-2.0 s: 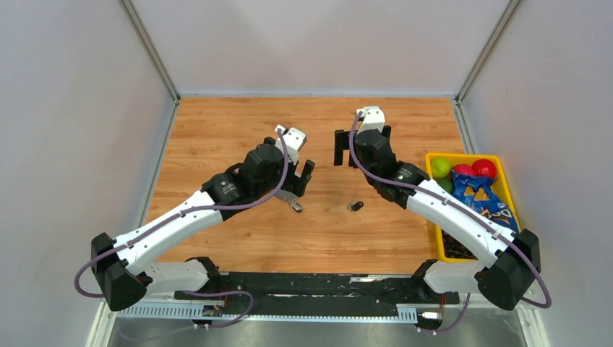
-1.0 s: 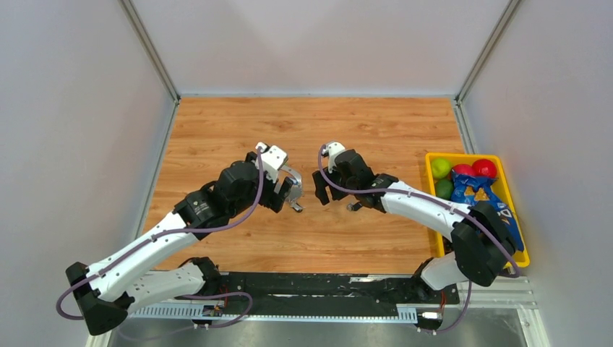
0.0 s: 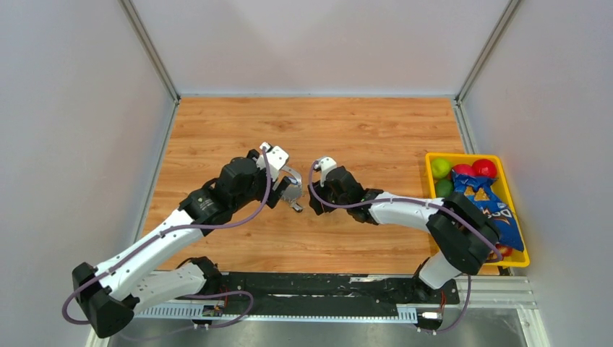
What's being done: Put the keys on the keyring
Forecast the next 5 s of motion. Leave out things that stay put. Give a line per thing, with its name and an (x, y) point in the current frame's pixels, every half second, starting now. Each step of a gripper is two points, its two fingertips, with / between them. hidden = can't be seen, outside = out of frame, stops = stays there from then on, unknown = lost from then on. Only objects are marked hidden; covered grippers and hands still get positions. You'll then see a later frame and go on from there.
large metal keyring with tagged keys: (286, 187) (286, 187) (286, 187) (286, 187) (286, 187) (286, 187) (287, 186) (293, 191) (309, 216) (311, 220) (309, 224)
robot's left gripper: (265, 171)/(284, 187) (260, 169)/(282, 186) (259, 168)/(281, 185) (259, 168)/(281, 185) (259, 168)/(281, 185) (259, 169)/(282, 186) (259, 169)/(282, 186) (268, 173)/(287, 193) (278, 179)/(291, 207) (281, 190)/(287, 224) (291, 194)/(293, 221)
robot's right gripper: (311, 203)/(323, 196) (305, 200)/(314, 192) (303, 203)/(310, 196) (302, 202)/(308, 196) (301, 198)/(306, 194) (304, 195)/(304, 195) (303, 196)/(303, 196) (303, 190)/(303, 190) (301, 202)/(301, 202) (309, 207)/(309, 207) (308, 210)/(308, 210)

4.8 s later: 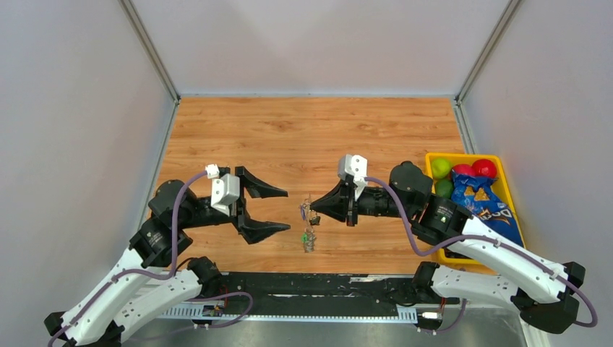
large metal keyring with tagged keys: (308, 223) (309, 225) (294, 223) (290, 225) (292, 223) (294, 219) (296, 216) (289, 210) stops
robot's left gripper: (287, 194)/(290, 225) (294, 194)/(295, 216) (295, 197)/(296, 212) (295, 203)/(295, 206) (295, 205)/(295, 205) (295, 201)/(295, 201) (293, 198)/(293, 198) (286, 188)/(286, 188) stops
robot's right gripper: (310, 207)/(310, 207) (305, 210)/(305, 210) (296, 207)/(296, 207) (295, 207)/(295, 207) (295, 207)/(295, 207) (306, 206)/(308, 200) (323, 190)/(337, 178) (345, 200)/(359, 198) (346, 211)/(356, 209) (347, 209)/(352, 208) (344, 199)/(352, 198)

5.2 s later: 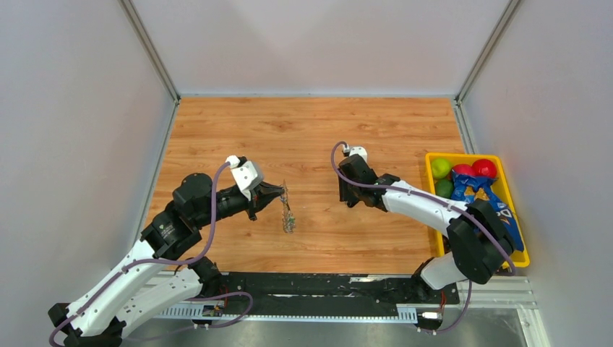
key with black head: hidden hidden hidden hidden hidden hidden (329, 188) (317, 191) (302, 192) (287, 193) (284, 192)
robot's right gripper: (342, 193)/(351, 192) (343, 197)/(352, 196) (346, 201)/(354, 200) (346, 203)/(352, 203) (347, 204)/(350, 204) (347, 202)/(347, 202) (334, 183)/(334, 183) (314, 194)/(314, 194) (294, 190)/(294, 190) (285, 187)/(285, 187) (283, 187)/(283, 187)

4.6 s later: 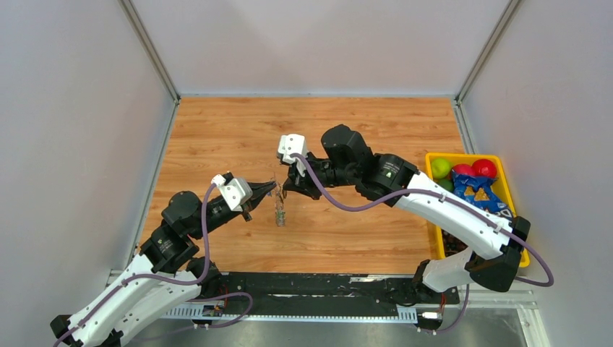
large metal keyring with tagged keys: (279, 201) (279, 202) (279, 202) (278, 205) (283, 210) (286, 221) stops
key with black head: (284, 193) (284, 192) (283, 191) (283, 197) (286, 203) (290, 212) (290, 216) (289, 218) (287, 218) (285, 217) (291, 216)
robot's left gripper: (275, 183)/(275, 183) (276, 185)/(276, 185) (275, 185)/(275, 185) (275, 188)/(275, 188) (279, 192)/(279, 192) (280, 200)/(280, 200) (279, 204)/(279, 204) (280, 206)/(280, 206) (279, 207)/(279, 207) (278, 207)/(278, 207) (271, 199)/(272, 213)
robot's right gripper: (284, 187)/(284, 187) (283, 186)/(283, 186) (282, 184)/(282, 184) (283, 192)/(284, 185) (293, 191)/(296, 176) (294, 203)/(294, 191) (289, 212)/(288, 201) (284, 208)/(283, 200) (283, 209)/(282, 202) (280, 208)/(280, 208) (286, 208)/(286, 208)

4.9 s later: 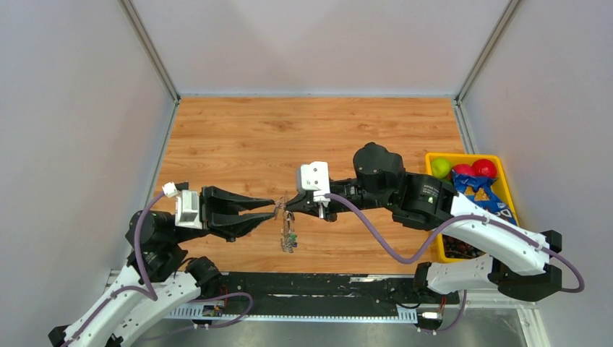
key with black head: (290, 216) (294, 221) (297, 226) (293, 225) (296, 226) (295, 226) (294, 225) (292, 223) stops
robot's left gripper: (273, 201)/(274, 212) (279, 196)/(282, 209) (284, 204)/(287, 218) (285, 211)/(286, 218) (287, 217)/(287, 217) (286, 217)/(286, 217) (284, 210)/(284, 210) stops
robot's right gripper: (285, 208)/(285, 208) (295, 218)/(295, 218) (290, 218)/(290, 218) (287, 216)/(287, 216) (289, 218)/(289, 218) (289, 220)/(289, 213) (295, 216)/(295, 200) (290, 205)/(290, 204) (288, 207)/(288, 207) (293, 207)/(294, 197) (288, 208)/(288, 199)

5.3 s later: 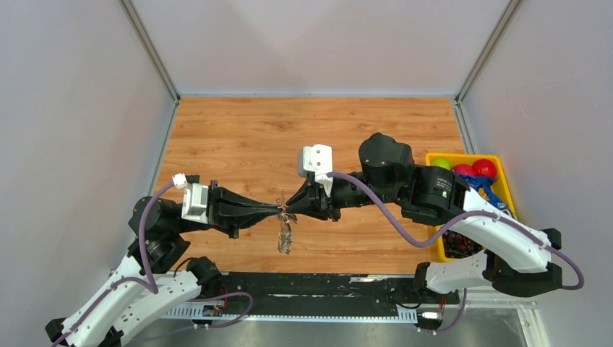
large metal keyring with tagged keys: (284, 225) (284, 225) (282, 228) (282, 224) (281, 225) (279, 226) (279, 227) (280, 226) (288, 235) (289, 244) (286, 245)
key with black head: (292, 218) (290, 218) (286, 222) (289, 219) (288, 220) (287, 221) (286, 221) (287, 220) (293, 228) (295, 236) (290, 237)
robot's left gripper: (281, 208)/(281, 208) (280, 207)/(280, 207) (280, 207)/(280, 207) (278, 207)/(278, 207) (277, 207)/(277, 207) (276, 207)/(276, 207) (276, 207)/(276, 207) (275, 206)/(275, 206) (269, 198)/(270, 215) (278, 208)/(280, 224) (278, 214)/(280, 227)
robot's right gripper: (286, 209)/(286, 204) (286, 209)/(286, 209) (284, 211)/(284, 210) (286, 210)/(286, 205) (283, 208)/(284, 201) (281, 212)/(281, 205) (279, 213)/(279, 207) (277, 208)/(277, 208) (287, 216)/(287, 216) (288, 228)/(288, 228) (282, 230)/(282, 230)

